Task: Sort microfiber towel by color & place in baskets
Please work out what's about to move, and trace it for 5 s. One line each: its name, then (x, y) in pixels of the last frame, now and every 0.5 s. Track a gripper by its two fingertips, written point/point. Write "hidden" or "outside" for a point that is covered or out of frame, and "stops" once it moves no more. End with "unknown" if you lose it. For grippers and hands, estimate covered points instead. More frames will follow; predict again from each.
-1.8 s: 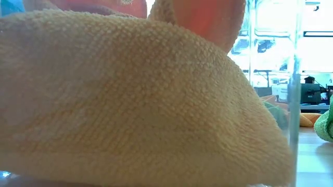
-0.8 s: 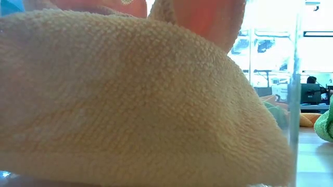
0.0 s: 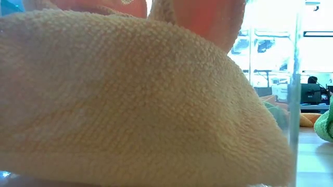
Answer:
clear plastic bin: (143, 86) (143, 86) (143, 86) (143, 86) (143, 86) (143, 86) (143, 86) (144, 87) (148, 89) (151, 89) (151, 89)
pale yellow towel: (130, 105) (130, 105) (130, 105) (130, 105) (130, 105) (130, 106) (131, 106) (131, 110) (135, 113) (137, 112) (137, 110)
pink towel: (153, 16) (153, 16) (153, 16) (153, 16) (153, 16) (152, 16) (151, 17) (153, 21) (154, 26) (160, 24) (167, 20)

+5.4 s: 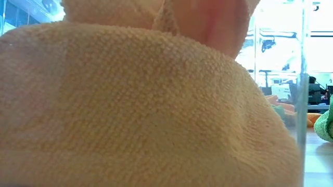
pink towel: (172, 18) (172, 18) (168, 18) (153, 20) stops

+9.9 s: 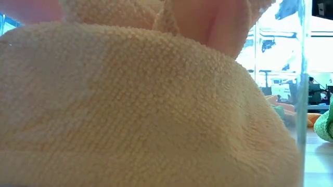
clear plastic bin: (151, 89) (151, 89) (151, 89) (151, 90) (152, 91) (153, 91) (153, 92) (155, 92) (155, 92) (154, 91) (158, 91)
pale yellow towel: (137, 110) (137, 110) (137, 110) (138, 111) (139, 112) (139, 113) (140, 119) (140, 120) (140, 117) (143, 115) (149, 113)
pink towel: (153, 20) (153, 20) (153, 21) (154, 22) (154, 24) (155, 26) (146, 35) (144, 37) (144, 36) stops
robot gripper: outside outside outside outside outside outside (114, 41)/(138, 41) (115, 45)/(138, 45) (120, 44)/(143, 44) (127, 44)/(151, 44) outside

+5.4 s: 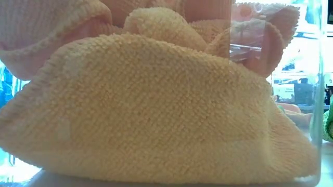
green towel: (326, 124) (326, 124) (326, 124) (326, 124) (322, 108) (311, 70) (310, 44) (304, 65) hidden hidden hidden
orange towel: (307, 120) (307, 120) (307, 120) (307, 120) (309, 116) (313, 105) (310, 109) (315, 117) (316, 121) stops

